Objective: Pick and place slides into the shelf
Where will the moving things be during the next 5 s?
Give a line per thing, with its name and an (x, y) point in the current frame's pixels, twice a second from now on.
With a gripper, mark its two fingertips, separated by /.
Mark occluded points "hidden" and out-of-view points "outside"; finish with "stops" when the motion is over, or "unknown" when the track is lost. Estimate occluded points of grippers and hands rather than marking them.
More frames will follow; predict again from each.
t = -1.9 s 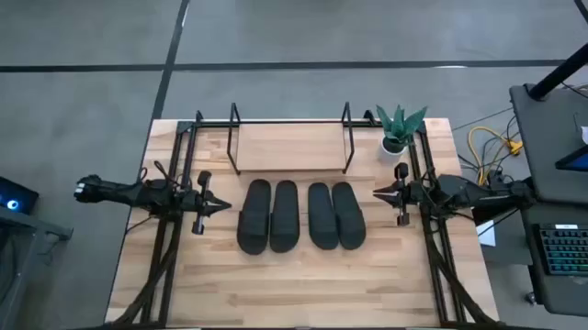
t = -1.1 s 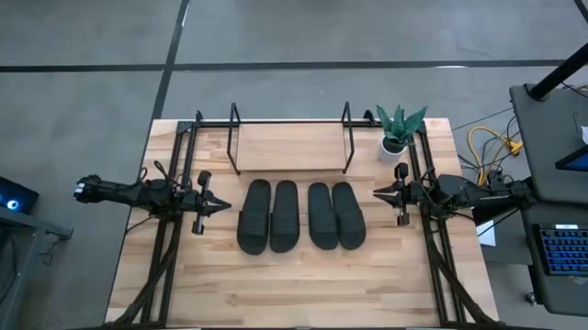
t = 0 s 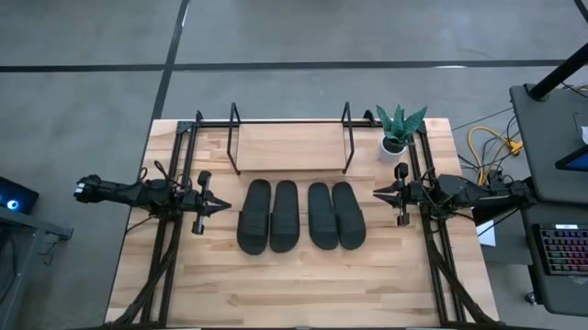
robot's left gripper: (232, 207)/(232, 207) (232, 207)/(232, 207) (232, 207)/(232, 207) (232, 207)/(232, 207) (232, 207)/(232, 207) (232, 207)/(232, 207) (232, 205)/(232, 205) (219, 179)/(219, 179) (249, 169)/(249, 169) (260, 145)/(260, 145) (259, 160)/(259, 160)
robot's right gripper: (373, 194)/(373, 192) (373, 194)/(373, 192) (373, 194)/(373, 192) (373, 194)/(373, 192) (373, 194)/(373, 192) (373, 194)/(373, 192) (373, 194)/(373, 192) (386, 171)/(386, 169) (392, 150)/(392, 149) (372, 140)/(372, 139) (368, 137)/(369, 136)

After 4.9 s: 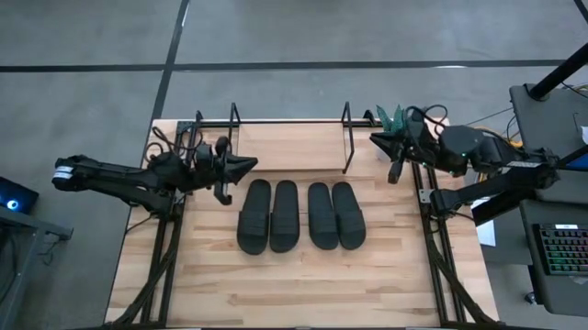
robot's left gripper: (257, 159)/(257, 159) (280, 173)/(280, 173) (287, 174)/(287, 174) (280, 183)/(280, 183) (252, 160)/(252, 160) (255, 161)/(255, 161) (262, 165)/(262, 165) stops
robot's right gripper: (369, 137)/(369, 135) (372, 139)/(372, 138) (369, 135)/(370, 134) (359, 140)/(359, 139) (348, 158)/(351, 150) (360, 203)/(359, 194) (361, 220)/(361, 210) (356, 232)/(355, 221) (349, 233)/(347, 224) (347, 217)/(345, 209) (352, 217)/(350, 210)

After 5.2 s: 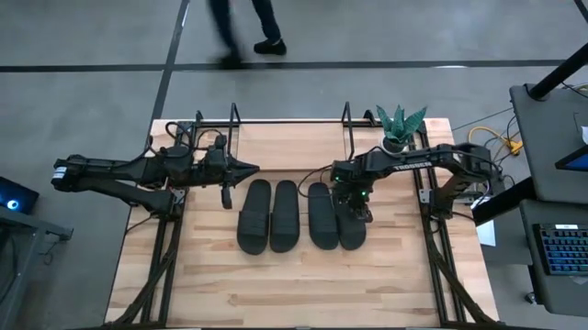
black slide sandal: (349, 216) (351, 223) (352, 225) (353, 226) (351, 222) (337, 190) (318, 151) (313, 145) (310, 142) stops
robot's left gripper: (259, 168)/(259, 168) (259, 168)/(259, 168) (259, 168)/(259, 168) (259, 168)/(259, 168) (259, 168)/(259, 168) (259, 168)/(259, 168) (259, 162)/(259, 162) (263, 159)/(264, 162) (264, 147)/(269, 160) (267, 143)/(272, 153) (277, 144)/(282, 154)
robot's right gripper: (352, 222)/(350, 215) (353, 229)/(352, 225) (354, 230)/(354, 226) (357, 231)/(357, 229) (358, 228)/(358, 228) (336, 205)/(336, 205) (321, 152)/(321, 152) (310, 157)/(310, 157) (308, 152)/(308, 152) (306, 153)/(306, 153) (305, 157)/(305, 157)

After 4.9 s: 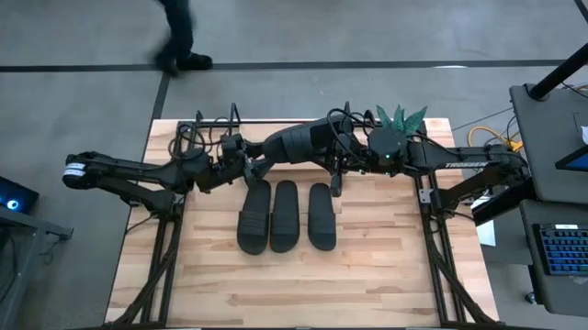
black slide sandal: (307, 143) (305, 147) (298, 144) (285, 144) (278, 152) (266, 152) (263, 152) (271, 156) (275, 162) stops
robot's left gripper: (276, 143)/(281, 154) (279, 147)/(280, 149) (277, 147)/(277, 148) (254, 144)/(255, 145) (244, 146)/(244, 147) (237, 153)/(237, 153) (232, 150)/(231, 150) (239, 154)/(238, 154) (244, 157)/(243, 157) stops
robot's right gripper: (305, 156)/(305, 156) (305, 160)/(305, 160) (307, 161)/(307, 157) (324, 154)/(324, 150) (338, 147)/(338, 141) (346, 158)/(348, 145) (342, 155)/(346, 132) (344, 147)/(343, 139) (329, 158)/(330, 151) (318, 167)/(320, 159) (314, 169)/(316, 160)

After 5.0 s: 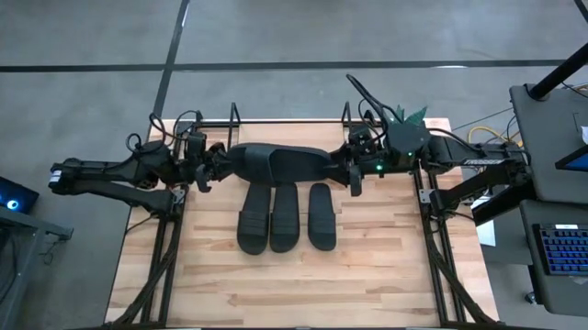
black slide sandal: (279, 163) (279, 160) (283, 154) (296, 132) (299, 116) (305, 101) (305, 102) (303, 108) (302, 108) (302, 114) (301, 120)
robot's left gripper: (247, 159)/(247, 159) (247, 156)/(246, 158) (234, 135)/(235, 145) (221, 114)/(231, 126) (233, 105)/(242, 113) (255, 111)/(261, 117) (270, 113)/(274, 119) (265, 109)/(270, 115) stops
robot's right gripper: (314, 169)/(316, 160) (315, 164)/(315, 162) (322, 157)/(322, 155) (332, 138)/(333, 137) (333, 131)/(334, 130) (337, 114)/(338, 113) (336, 115)/(338, 115) (332, 125)/(333, 125) (334, 123)/(335, 123) (335, 126)/(335, 126) (332, 132)/(333, 132)

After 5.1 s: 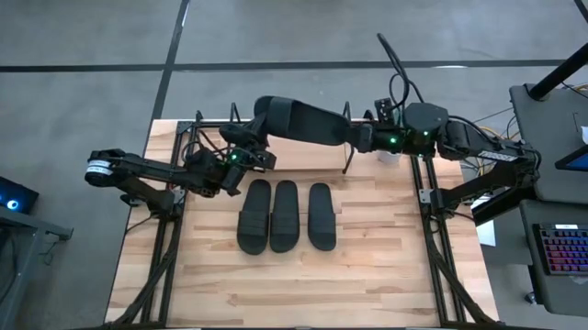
black slide sandal: (300, 121) (290, 104) (282, 102) (278, 120) (278, 143) (287, 157) (295, 164) (301, 167) (300, 165) (301, 159) (304, 158)
robot's left gripper: (268, 111)/(270, 113) (261, 103)/(262, 104) (254, 106)/(255, 106) (259, 133)/(259, 134) (265, 152)/(265, 153) (276, 164)/(276, 166) (284, 169)/(284, 171) (290, 171)/(290, 172) (286, 169)/(286, 170) (275, 158)/(275, 169) (238, 144)/(236, 158)
robot's right gripper: (332, 132)/(333, 132) (335, 127)/(338, 123) (370, 115)/(368, 100) (375, 144)/(377, 120) (345, 156)/(348, 133) (334, 171)/(334, 149) (325, 166)/(323, 145) (309, 181)/(306, 162) (308, 173)/(308, 168) (310, 164)/(310, 159) (308, 166)/(308, 162)

